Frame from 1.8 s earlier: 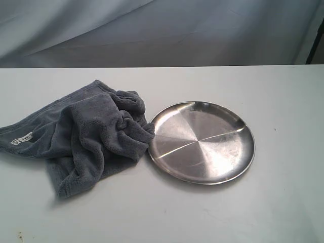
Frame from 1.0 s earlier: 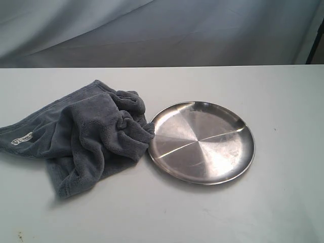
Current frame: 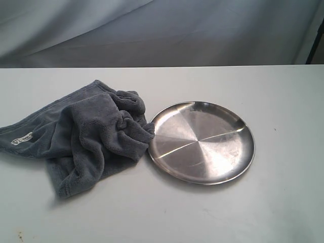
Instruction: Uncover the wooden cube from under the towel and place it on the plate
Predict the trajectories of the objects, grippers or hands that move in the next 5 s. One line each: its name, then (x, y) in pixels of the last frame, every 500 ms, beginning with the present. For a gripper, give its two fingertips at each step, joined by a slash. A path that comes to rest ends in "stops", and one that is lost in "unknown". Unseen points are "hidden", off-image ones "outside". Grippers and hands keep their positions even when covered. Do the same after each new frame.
robot's right gripper: outside outside outside (253, 14)/(253, 14) (181, 29)/(181, 29) (176, 19)/(176, 19) (188, 6)/(188, 6) (179, 95)/(179, 95) (143, 73)/(143, 73) (95, 84)/(95, 84) (87, 123)/(87, 123)

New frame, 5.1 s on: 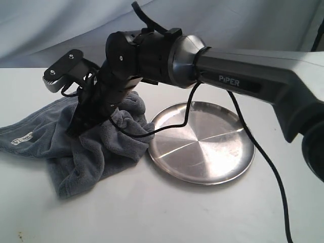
robot's right gripper: (83, 123)/(83, 123) (58, 66)/(58, 66) (121, 75)/(121, 75) (70, 143)/(70, 143) (24, 49)/(24, 49) (90, 53)/(90, 53) (108, 92)/(108, 92) (101, 108)/(112, 93) (106, 140)/(124, 106) (97, 137)/(123, 108) (112, 136)/(120, 127)

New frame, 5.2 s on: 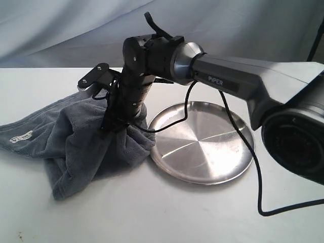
grey towel: (82, 136) (83, 130) (82, 120) (78, 100) (79, 91) (85, 95) (82, 105) (77, 116) (64, 149) (77, 162) (105, 197)
robot's right gripper: (113, 131)/(117, 126) (101, 93)/(103, 90) (86, 68)/(89, 66) (74, 44)/(77, 42) (70, 23)/(73, 21) (68, 12)/(72, 10) outside (32, 1)/outside outside/(1, 16) (10, 94)/(13, 90) (61, 178)/(62, 174)

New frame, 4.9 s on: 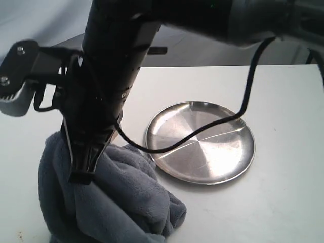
grey towel: (104, 195) (109, 205) (109, 204) stops
robot's right gripper: (70, 159)/(71, 155) (73, 223)/(74, 219) (84, 237)/(86, 216) outside/(88, 193) (66, 242)/(74, 184) (55, 181)/(74, 121) (51, 94)/(71, 64) (96, 15)/(97, 14) outside (136, 80)/(136, 80) (101, 93)/(101, 93)

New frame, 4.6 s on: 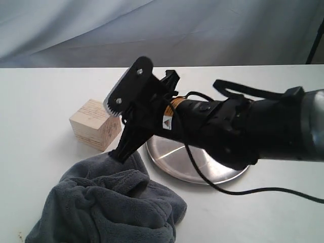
wooden cube: (96, 125) (96, 125) (96, 125) (96, 125) (96, 125) (95, 126) (94, 127) (103, 117) (111, 111) (150, 98) (184, 102)
robot's right gripper: (120, 104)/(120, 104) (100, 98)/(100, 98) (78, 112)/(110, 76) (73, 121)/(104, 89) (82, 141)/(109, 110) (85, 138)/(107, 111) (86, 137)/(107, 111) (82, 118)/(104, 91) (91, 117)/(112, 87) (129, 99)/(151, 71) (174, 103)/(197, 79)

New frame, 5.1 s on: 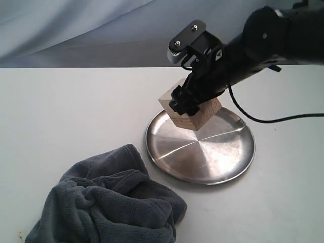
wooden cube: (190, 104) (190, 114) (194, 120) (201, 125) (205, 127) stops
robot's right gripper: (174, 106)/(198, 83) (176, 121)/(199, 100) (178, 135)/(201, 115) (198, 133)/(223, 118) (198, 133)/(223, 118) (197, 133)/(224, 117) (192, 131)/(225, 115) (192, 81)/(232, 65) outside outside outside

